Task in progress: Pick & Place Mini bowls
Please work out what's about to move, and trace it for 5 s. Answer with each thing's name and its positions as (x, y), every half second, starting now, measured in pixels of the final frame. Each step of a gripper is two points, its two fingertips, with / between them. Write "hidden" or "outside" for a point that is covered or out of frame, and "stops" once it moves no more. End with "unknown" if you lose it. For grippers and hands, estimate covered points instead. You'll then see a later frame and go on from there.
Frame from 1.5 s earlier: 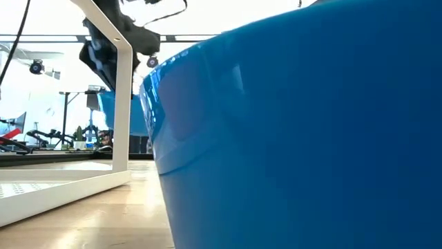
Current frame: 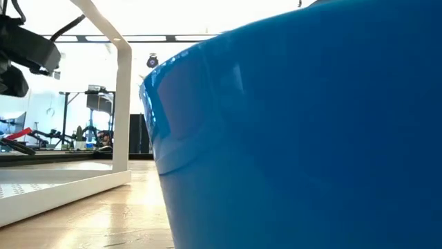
robot's left gripper: outside outside outside outside (90, 70)/(91, 69) (135, 75)/(135, 75) (150, 99)/(150, 99) (164, 115)/(164, 115) (162, 120)/(166, 119) (158, 134)/(163, 134) (160, 140)/(165, 141)
robot's right gripper: (288, 28)/(288, 28) (288, 28)/(288, 28) (288, 28)/(288, 28) (287, 27)/(287, 27) (285, 18)/(285, 18) (284, 13)/(284, 13) (283, 19)/(283, 19) stops

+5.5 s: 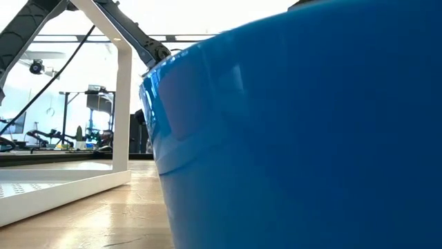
robot's left gripper: (161, 146)/(166, 146) (163, 145)/(163, 145) (153, 103)/(153, 103) (121, 75)/(121, 75) (79, 68)/(79, 68) (14, 40)/(14, 40) outside outside outside outside outside
robot's right gripper: (283, 19)/(283, 20) (283, 19)/(283, 20) (283, 19)/(283, 19) (283, 19)/(283, 19) (283, 19)/(283, 19) (283, 19)/(283, 19) (283, 17)/(283, 17) outside outside outside outside

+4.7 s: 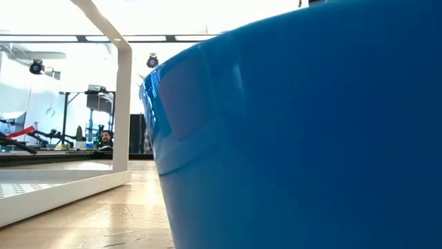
robot's right gripper: outside outside outside outside outside (298, 4)/(298, 4) (282, 47)/(282, 47) (270, 73)/(270, 73) (254, 91)/(254, 91) (261, 107)/(262, 107) (267, 124)/(274, 124)

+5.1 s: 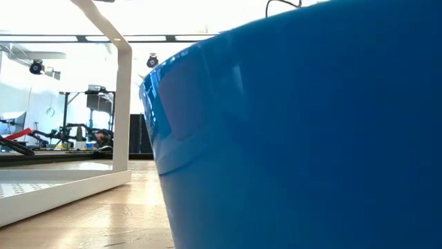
robot's right gripper: (269, 129)/(276, 129) (268, 146)/(274, 147) (266, 158)/(271, 158) (266, 147)/(266, 147) (251, 107)/(251, 107) (228, 92)/(228, 92) (211, 112)/(211, 112) (194, 135)/(194, 135) (194, 148)/(194, 148) (193, 146)/(193, 146) (191, 145)/(193, 146)

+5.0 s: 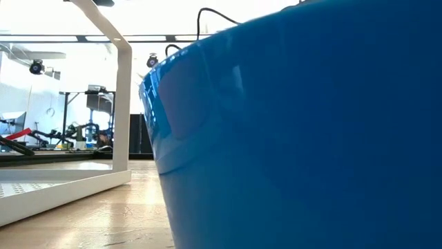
robot's left gripper: (113, 4)/(114, 4) (113, 9)/(115, 9) (120, 25)/(122, 25) (126, 46)/(128, 46) (146, 65)/(149, 64) (156, 100)/(161, 100) (162, 127)/(167, 127) (161, 141)/(166, 141) (166, 150)/(171, 150) (170, 147)/(170, 147) (150, 99)/(150, 99)
robot's right gripper: (191, 145)/(193, 146) (201, 117)/(202, 119) (207, 84)/(208, 86) (223, 54)/(223, 58) (240, 25)/(239, 29) (257, 13)/(256, 16) (264, 12)/(263, 15) stops

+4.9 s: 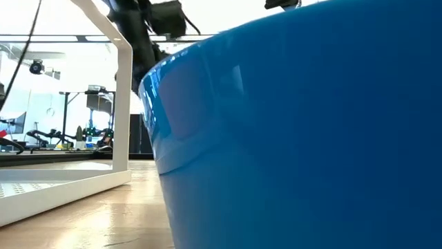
blue mini bowl: (173, 124) (110, 81) (67, 70) (39, 81) (11, 92) hidden hidden hidden hidden hidden hidden
robot's left gripper: (155, 111)/(155, 111) (108, 73)/(108, 73) (59, 74)/(59, 74) (16, 80)/(16, 80) outside outside outside outside outside (69, 50)/(63, 47) (122, 16)/(122, 16)
robot's right gripper: (262, 11)/(262, 14) (262, 11)/(262, 15) (262, 11)/(261, 14) (262, 11)/(262, 14) (264, 5)/(262, 9) (264, 2)/(263, 6) (264, 2)/(263, 5) (264, 2)/(263, 5) (264, 2)/(263, 5) (264, 7)/(263, 10) (281, 55)/(281, 55)

